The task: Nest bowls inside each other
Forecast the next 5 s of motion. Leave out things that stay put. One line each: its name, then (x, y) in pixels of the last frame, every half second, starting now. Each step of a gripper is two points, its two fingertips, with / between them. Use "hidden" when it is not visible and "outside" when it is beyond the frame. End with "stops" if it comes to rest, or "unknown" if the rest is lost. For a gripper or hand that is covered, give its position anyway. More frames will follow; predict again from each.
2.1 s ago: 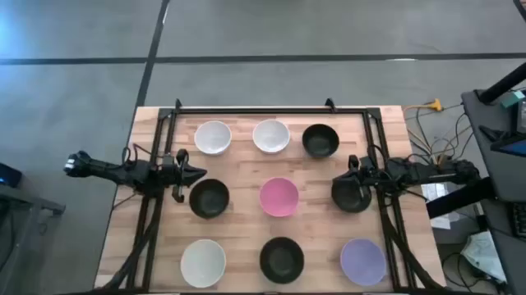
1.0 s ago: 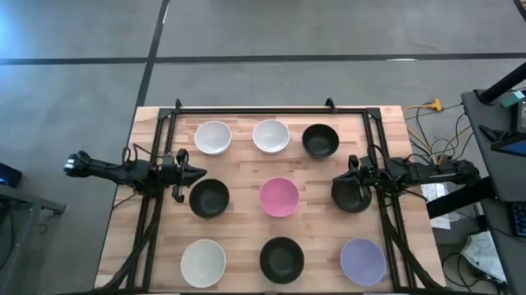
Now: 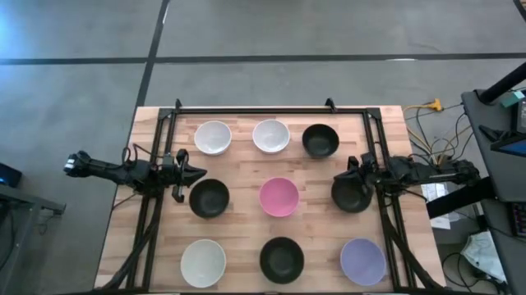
robot's left gripper: (210, 175)/(210, 175) (210, 175)/(210, 175) (210, 175)/(210, 175) (200, 165)/(200, 165) (163, 144)/(163, 144) (148, 141)/(148, 141) (141, 139)/(141, 139) stops
robot's right gripper: (334, 177)/(334, 177) (371, 123)/(371, 123) (378, 111)/(378, 111) (295, 117)/(295, 117) (288, 156)/(288, 155) (296, 144)/(296, 144) (274, 135)/(274, 135) (272, 139)/(272, 139) (274, 149)/(272, 143) (275, 156)/(275, 152) (275, 154)/(275, 154)

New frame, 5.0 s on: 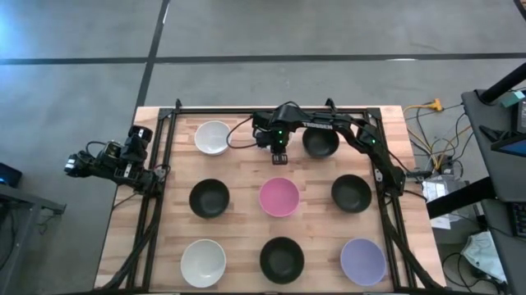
white bowl: (273, 136) (279, 125) (274, 127) (267, 160) (265, 183) (268, 182) (272, 187) (277, 191) (279, 194) stops
robot's left gripper: (144, 138)/(144, 138) (145, 135)/(145, 135) (164, 114)/(164, 114) (192, 117)/(192, 117) (198, 124)/(198, 124) (198, 125)/(198, 125) (206, 129)/(206, 129) (213, 133)/(213, 133) stops
robot's right gripper: (275, 154)/(275, 153) (276, 146)/(276, 146) (279, 137)/(279, 137) (284, 179)/(284, 179) (277, 207)/(277, 207) (283, 196)/(283, 196) (288, 208)/(288, 208) (287, 210)/(287, 210) (284, 214)/(284, 214) stops

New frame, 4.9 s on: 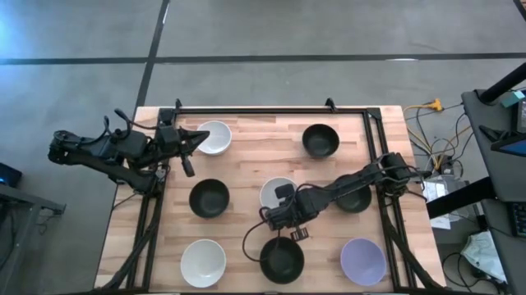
robot's left gripper: (210, 132)/(210, 132) (210, 132)/(210, 132) (211, 132)/(211, 132) (211, 132)/(211, 132) (211, 133)/(211, 133) (212, 133)/(212, 133) (213, 135)/(213, 135) (211, 169)/(211, 169) (203, 173)/(203, 173) (202, 173)/(202, 173) (206, 174)/(207, 176)
robot's right gripper: (286, 217)/(284, 212) (286, 216)/(284, 211) (286, 217)/(285, 213) (284, 219)/(282, 210) (284, 220)/(283, 219) (285, 221)/(285, 221) (288, 212)/(288, 212) (304, 190)/(304, 190) (310, 163)/(310, 163) (308, 176)/(308, 176) (302, 180)/(302, 180)

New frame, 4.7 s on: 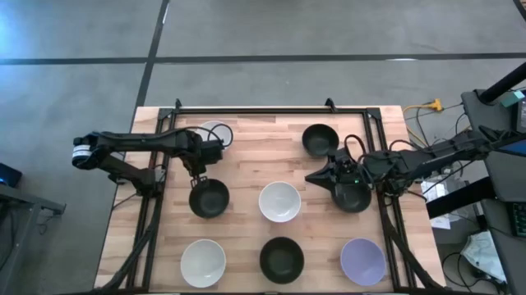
black bowl: (209, 198) (209, 198) (209, 198) (209, 197) (207, 194) (212, 188) (236, 184) (269, 193) (277, 196) (282, 198) (282, 199)
robot's left gripper: (202, 170)/(202, 170) (206, 171)/(208, 178) (209, 172)/(211, 182) (210, 176)/(211, 181) (208, 179)/(208, 179) (207, 171)/(207, 171) (228, 167)/(229, 168) (264, 175)/(264, 175) (271, 183)/(271, 183) stops
robot's right gripper: (304, 178)/(304, 178) (302, 180)/(302, 180) (302, 180)/(302, 180) (302, 180)/(302, 180) (302, 180)/(302, 180) (302, 180)/(302, 179) (304, 180)/(304, 180) (335, 176)/(335, 175) (349, 167)/(349, 167) (347, 172)/(347, 172) (347, 172)/(347, 172)

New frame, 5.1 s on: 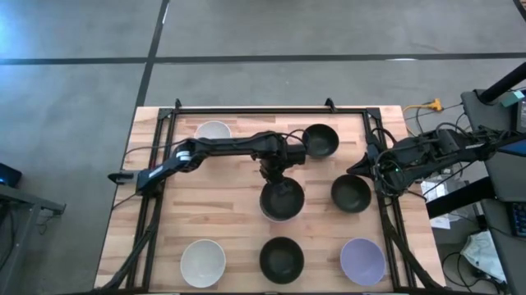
robot's left gripper: (273, 183)/(273, 183) (272, 185)/(272, 185) (272, 183)/(275, 187) (274, 179)/(277, 185) (278, 181)/(278, 181) (269, 169)/(270, 170) (231, 156)/(231, 156) (206, 143)/(210, 150) (211, 144)/(214, 152) (216, 148)/(219, 156) (218, 151)/(219, 152)
robot's right gripper: (347, 172)/(347, 172) (347, 172)/(347, 172) (347, 173)/(347, 173) (346, 173)/(346, 173) (346, 173)/(346, 173) (345, 173)/(345, 173) (336, 173)/(336, 173) (310, 169)/(310, 169) (297, 172)/(297, 172) stops

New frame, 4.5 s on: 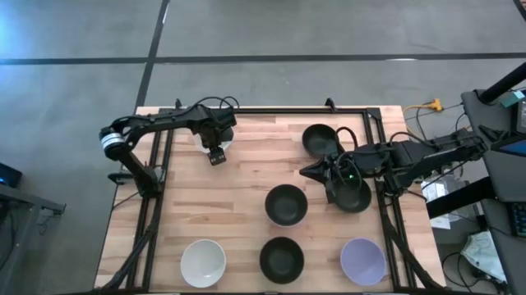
white bowl: (213, 138) (213, 138) (213, 139) (214, 139) (238, 168) (268, 179) (277, 189) (286, 200) stops
robot's left gripper: (216, 148)/(219, 156) (218, 151)/(219, 152) (214, 149)/(214, 149) (214, 155)/(214, 155) (222, 183)/(222, 183) (247, 188)/(247, 188) (266, 198)/(266, 198) (270, 208)/(270, 208) (266, 208)/(266, 208) (268, 208)/(268, 208) (271, 205)/(266, 207)
robot's right gripper: (300, 172)/(300, 172) (300, 172)/(300, 172) (300, 172)/(300, 172) (301, 173)/(301, 173) (313, 171)/(313, 171) (334, 170)/(334, 170) (341, 177)/(341, 177) (349, 175)/(349, 175) (353, 173)/(353, 173) stops

